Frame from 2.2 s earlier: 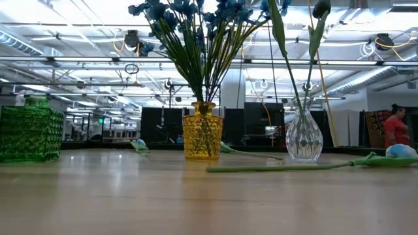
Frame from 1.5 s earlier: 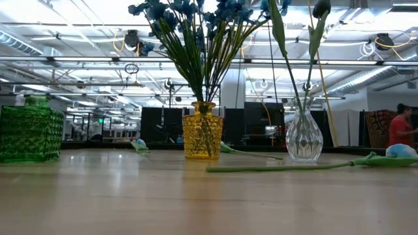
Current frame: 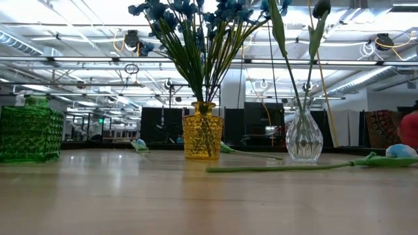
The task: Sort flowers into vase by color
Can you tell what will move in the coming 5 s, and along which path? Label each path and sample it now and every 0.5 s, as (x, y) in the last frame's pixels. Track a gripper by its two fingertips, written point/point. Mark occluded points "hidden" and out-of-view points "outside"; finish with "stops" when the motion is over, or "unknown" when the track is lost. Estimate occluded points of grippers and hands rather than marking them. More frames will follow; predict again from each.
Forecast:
tulip with long green leaves: hidden hidden hidden (332, 13) hidden (319, 22) (315, 31) (311, 41) (312, 49) (313, 56) (313, 56)
robot's left gripper: outside outside outside outside outside (103, 8)/outside (106, 22)/(86, 2) (108, 24)/(91, 6) (100, 32)/(84, 15) (97, 33)/(79, 15) (97, 44)/(79, 30)
robot's right gripper: outside outside outside outside outside outside outside (308, 10)/(308, 10) (309, 21)/(307, 26) (316, 32)/(311, 45) (335, 43)/(325, 61)

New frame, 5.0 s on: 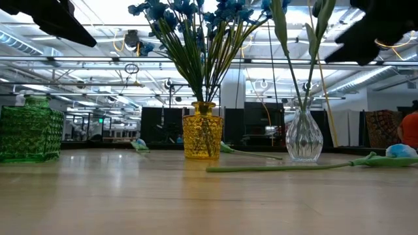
clear ribbed glass vase: (304, 132) (304, 132) (304, 132) (304, 132) (301, 132) (295, 132) (289, 132) stops
tulip with long green leaves: (313, 56) (313, 56) (313, 56) (313, 56) (312, 56) (305, 56) (299, 56) stops
tulip with long green leaves: (287, 55) (287, 55) (287, 55) (287, 55) (285, 55) (280, 55) (275, 55) stops
tulip with dark bud: (312, 63) (312, 63) (312, 63) (312, 63) (310, 63) (303, 63) (297, 63) stops
robot's left gripper: (97, 44)/(79, 30) (97, 44)/(80, 30) (98, 43)/(82, 29) (99, 42)/(85, 29) (99, 42)/(85, 29) (99, 42)/(85, 29) (88, 41)/(66, 23) (43, 58)/(11, 46) (38, 97)/(16, 94) (31, 118)/(8, 116) (37, 127)/(17, 128)
robot's right gripper: (335, 43)/(325, 61) (341, 103)/(336, 109) (330, 126)/(328, 126) (320, 135)/(320, 135) (316, 139)/(316, 139) (309, 139)/(309, 139) (308, 142)/(308, 142) (315, 133)/(315, 133) (320, 137)/(320, 137) stops

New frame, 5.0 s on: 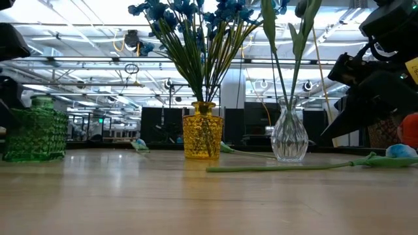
green square glass vase: (37, 131) (61, 132) (81, 133) (95, 133) (109, 134) (115, 134) (116, 134) (117, 134) (118, 134) stops
robot's left gripper: (37, 127)/(17, 128) (60, 125)/(50, 128) (78, 124)/(71, 129) (99, 124)/(92, 130) (109, 127)/(101, 133) (112, 126)/(104, 134) (120, 124)/(111, 134) (116, 124)/(104, 134) (116, 120)/(107, 129) (99, 123)/(90, 131) (108, 124)/(101, 136)
robot's right gripper: (321, 138)/(321, 138) (322, 138)/(322, 138) (323, 139)/(323, 139) (323, 139)/(323, 139) (332, 144)/(332, 144) (336, 145)/(336, 145) (337, 145)/(337, 145) (339, 146)/(339, 146) stops

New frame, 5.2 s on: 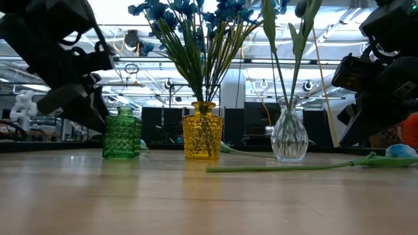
robot's left gripper: (112, 122)/(107, 132) (112, 121)/(109, 130) (123, 93)/(127, 97) (109, 97)/(114, 100) (108, 120)/(114, 121) (118, 131)/(131, 129) (124, 147)/(137, 146) (131, 150)/(141, 149) (135, 146)/(136, 146) (140, 121)/(140, 121) (136, 30)/(136, 30)
robot's right gripper: (341, 146)/(341, 146) (341, 146)/(341, 146) (341, 146)/(341, 146) (341, 147)/(341, 147) (341, 147)/(341, 147) (341, 146)/(341, 146) (341, 146)/(341, 146) (341, 146)/(341, 146) (341, 146)/(341, 146) (344, 147)/(344, 147) (350, 133)/(350, 133)

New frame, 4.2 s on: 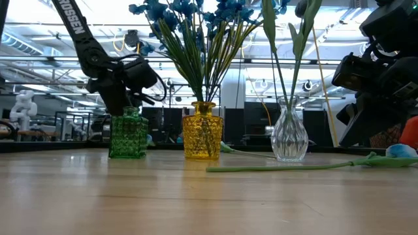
robot's left gripper: (137, 143)/(138, 143) (141, 91)/(141, 91) outside outside outside outside outside outside outside outside outside
robot's right gripper: (341, 146)/(341, 146) (353, 148)/(353, 148) (347, 113)/(347, 113) (364, 18)/(364, 18) outside outside outside outside outside outside outside

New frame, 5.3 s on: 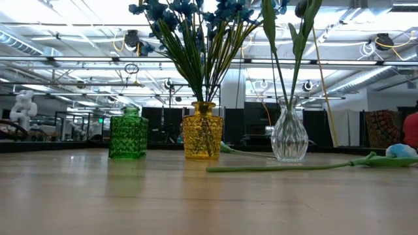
light blue tulip: hidden hidden hidden hidden (106, 20) (109, 26) (118, 27) (126, 34) (126, 39) (127, 44) (127, 51)
robot's left gripper: outside outside outside outside outside outside outside (130, 13)/(130, 12) (131, 21)/(131, 20) (134, 28)/(134, 28) (136, 40)/(135, 38)

